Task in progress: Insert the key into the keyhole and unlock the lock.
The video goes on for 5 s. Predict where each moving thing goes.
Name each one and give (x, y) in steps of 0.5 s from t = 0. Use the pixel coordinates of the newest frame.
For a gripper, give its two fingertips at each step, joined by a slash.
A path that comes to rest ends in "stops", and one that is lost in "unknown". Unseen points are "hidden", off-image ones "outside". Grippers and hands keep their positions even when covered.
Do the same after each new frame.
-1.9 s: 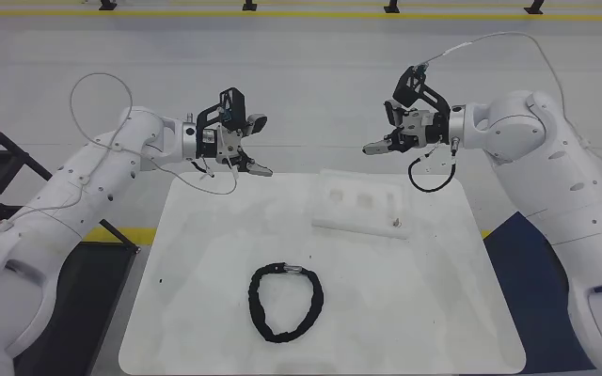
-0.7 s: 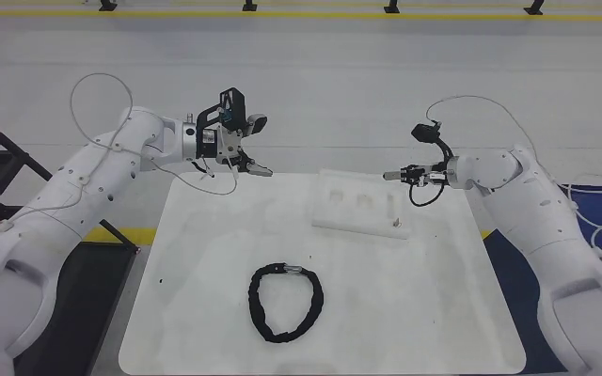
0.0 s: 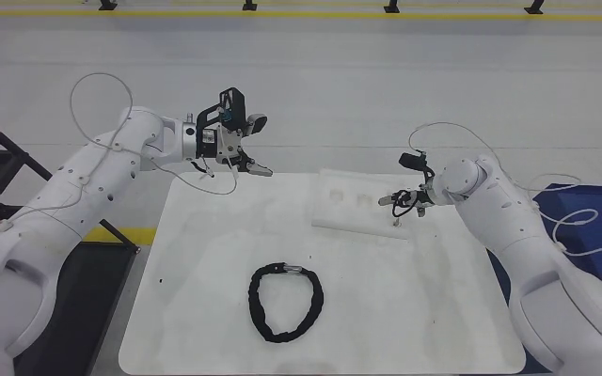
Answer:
small silver key: (397, 223) (397, 223) (397, 223) (397, 223) (397, 222) (396, 221) (394, 216) (388, 209) (383, 205) (385, 197) (388, 189)
robot's right gripper: (378, 203)/(416, 210) (377, 203)/(415, 210) (369, 215)/(412, 219) (377, 223)/(408, 226) (384, 224)/(400, 227) (392, 225)/(395, 226) (397, 217)/(398, 217) (386, 208)/(387, 208) (382, 198)/(383, 198) (390, 188)/(391, 188) (390, 188)/(391, 188)

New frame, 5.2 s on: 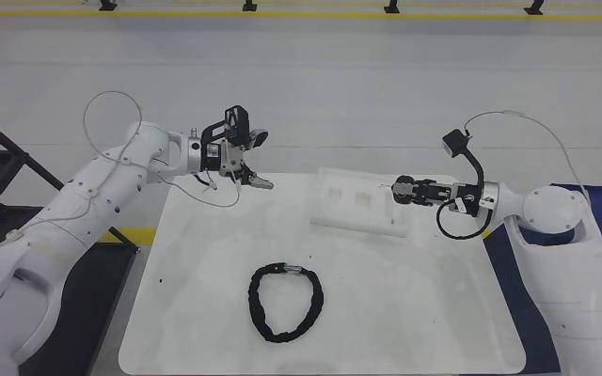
small silver key: (388, 186) (388, 186) (388, 186) (388, 186) (388, 186) (388, 186) (388, 186) (388, 186) (388, 186) (388, 186) (378, 212)
black chain lock: (286, 302) (286, 302) (286, 302) (286, 302) (286, 302) (286, 302) (286, 302) (286, 302) (289, 299) (298, 293) (317, 273)
robot's left gripper: (266, 133)/(272, 188) (271, 182)/(272, 234) (283, 215)/(274, 266) (291, 232)/(279, 282) (291, 232)/(279, 282) (293, 242)/(280, 293) (292, 241)/(280, 290) (295, 251)/(287, 282) (298, 268)/(297, 269) (321, 255)/(321, 256) (336, 241)/(335, 243)
robot's right gripper: (390, 188)/(391, 188) (390, 188)/(391, 188) (390, 188)/(391, 188) (390, 188)/(391, 188) (390, 188)/(391, 188) (390, 188)/(391, 188) (390, 188)/(391, 188) (390, 188)/(391, 188) (390, 188)/(391, 188) (390, 188)/(391, 188) (380, 213)/(380, 213)

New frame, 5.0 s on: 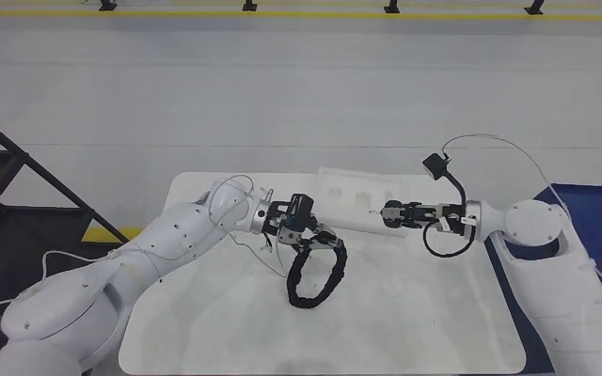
small silver key: (378, 212) (382, 223) (386, 233) (389, 242) (390, 249) (391, 248) (391, 245) (388, 244) (385, 242) stops
black chain lock: (317, 273) (326, 266) (334, 259) (344, 257) (356, 263) (360, 264) (361, 263) (361, 263) (361, 263) (359, 262) (348, 263)
robot's left gripper: (336, 241)/(335, 243) (345, 229)/(345, 231) (349, 228)/(348, 230) (360, 245)/(360, 247) (373, 242)/(372, 244) (378, 242)/(377, 244) (379, 243)/(378, 245) (380, 243)/(379, 245) (381, 243)/(380, 245) (376, 238)/(376, 241) (365, 238)/(365, 240)
robot's right gripper: (380, 213)/(380, 213) (391, 231)/(391, 231) (391, 234)/(392, 234) (388, 244)/(389, 244) (388, 252)/(389, 252) (389, 246)/(390, 246) (390, 245)/(391, 245) (387, 245)/(388, 244) (384, 243)/(385, 243) (370, 236)/(400, 235) (372, 283)/(403, 240)

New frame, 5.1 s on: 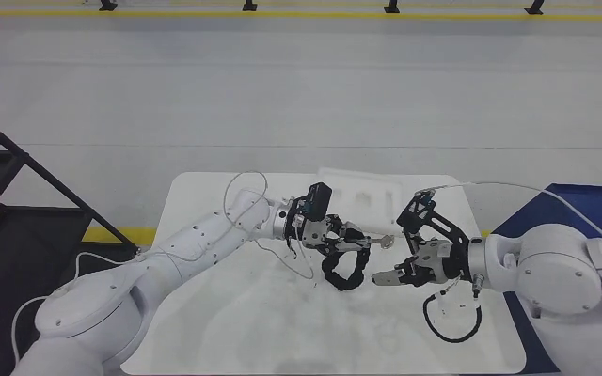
black chain lock: (346, 263) (343, 256) (346, 261) (343, 266) (337, 271) (335, 269) (334, 269) (333, 270) (337, 273) (341, 274) (344, 275)
robot's left gripper: (364, 240)/(364, 242) (362, 230)/(361, 232) (367, 235)/(367, 237) (362, 238)/(362, 240) (360, 247)/(360, 248) (356, 246)/(356, 248) (355, 246)/(355, 247) (356, 248)/(356, 249) (359, 251)/(359, 252) (361, 252)/(361, 254) (354, 246)/(354, 248)
robot's right gripper: (373, 284)/(402, 241) (372, 286)/(400, 234) (360, 298)/(385, 232) (378, 284)/(399, 216) (378, 280)/(394, 212) (368, 260)/(376, 232) (366, 250)/(369, 241) (367, 242)/(368, 241) (368, 241)/(368, 240) (369, 238)/(370, 237) (368, 241)/(388, 222)

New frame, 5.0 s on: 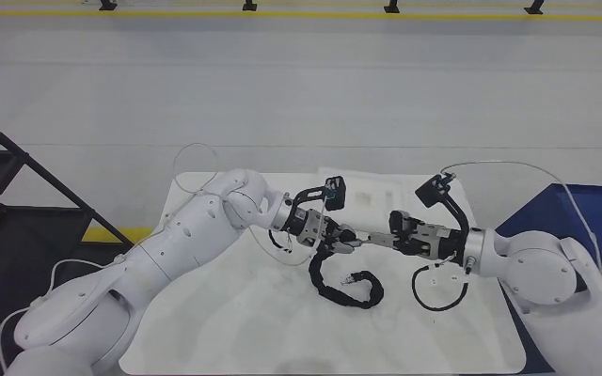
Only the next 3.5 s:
small silver key: (373, 242) (350, 244) (340, 252) stops
black chain lock: (344, 275) (338, 278) (333, 281) stops
robot's left gripper: (354, 246)/(354, 248) (330, 248)/(330, 249) (323, 251)/(323, 253) (328, 232)/(328, 267) (320, 179)/(316, 233) (308, 142)/(305, 200) (304, 135)/(303, 194) (304, 135)/(303, 194)
robot's right gripper: (368, 241)/(388, 222) (376, 260)/(401, 216) (370, 277)/(388, 222) (368, 274)/(381, 218) (366, 235)/(376, 185) (376, 193)/(385, 141) (377, 181)/(387, 130) (377, 181)/(387, 130)

